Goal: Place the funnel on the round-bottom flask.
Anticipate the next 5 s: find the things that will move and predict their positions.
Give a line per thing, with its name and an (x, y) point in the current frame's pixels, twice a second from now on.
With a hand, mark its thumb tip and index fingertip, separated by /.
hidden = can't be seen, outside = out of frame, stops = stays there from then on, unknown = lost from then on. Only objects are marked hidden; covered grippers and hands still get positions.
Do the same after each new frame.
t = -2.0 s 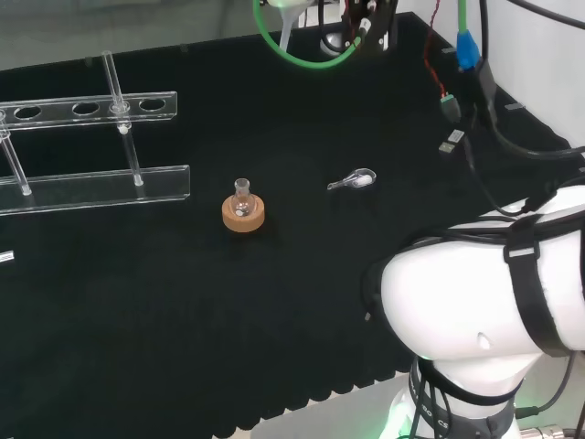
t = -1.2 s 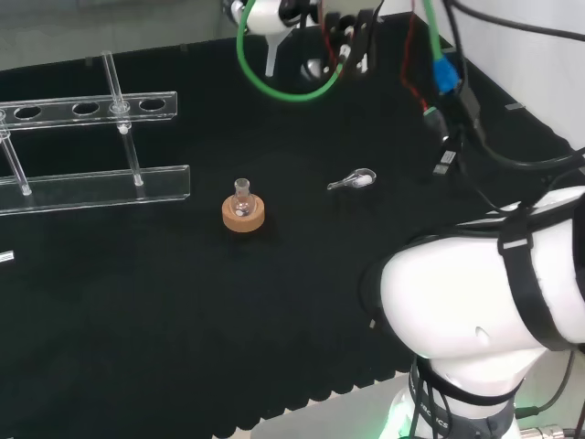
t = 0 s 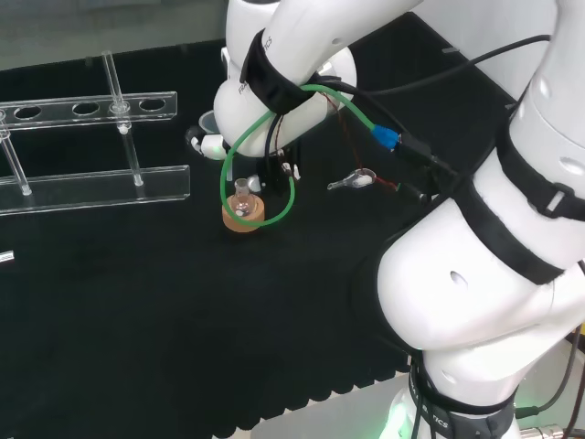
translucent plastic funnel: (223, 143) (223, 148) (238, 139) (240, 148) (239, 147) (212, 151) (192, 169) (189, 177) (198, 176) (204, 171) (208, 163)
five-fingered robot hand: (196, 144)/(192, 134) (197, 151)/(194, 142) (211, 141)/(208, 133) (215, 150)/(213, 141) (214, 150)/(212, 141) (190, 159)/(186, 149) (169, 177)/(166, 168) (166, 185)/(165, 176) (176, 183)/(174, 174) (183, 178)/(181, 169) (187, 171)/(186, 161)

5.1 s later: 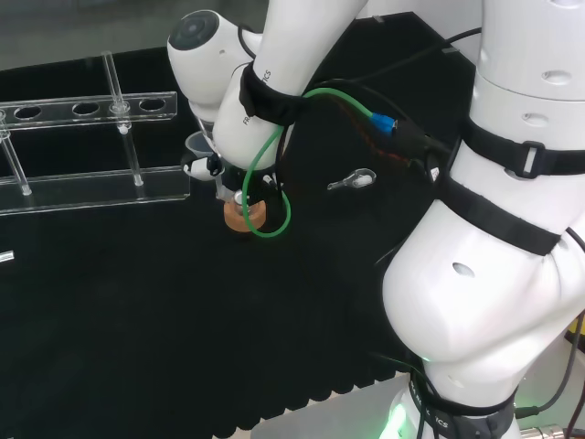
translucent plastic funnel: (209, 162) (218, 155) (226, 153) (230, 162) (229, 168) (232, 164) (235, 163) (239, 165) (242, 166) stops
five-fingered robot hand: (187, 169)/(186, 160) (196, 164)/(195, 155) (204, 161)/(203, 152) (208, 170)/(206, 161) (207, 176)/(206, 167) (210, 173)/(208, 164) (214, 172)/(212, 164) (218, 176)/(216, 167) (221, 178)/(219, 170) (220, 176)/(218, 168) (216, 180)/(214, 173)

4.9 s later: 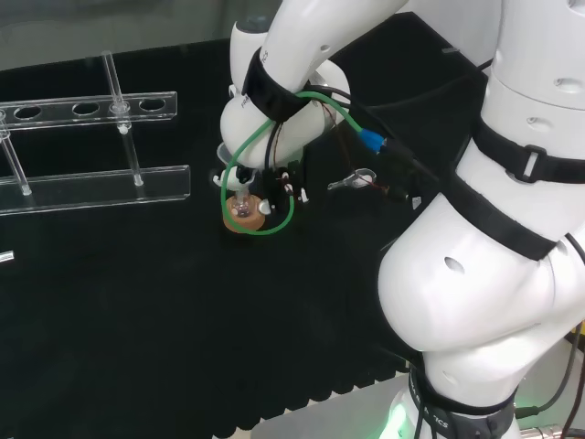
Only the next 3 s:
five-fingered robot hand: (217, 180)/(215, 173) (212, 180)/(211, 171) (208, 179)/(208, 170) (205, 178)/(205, 168) outside outside outside

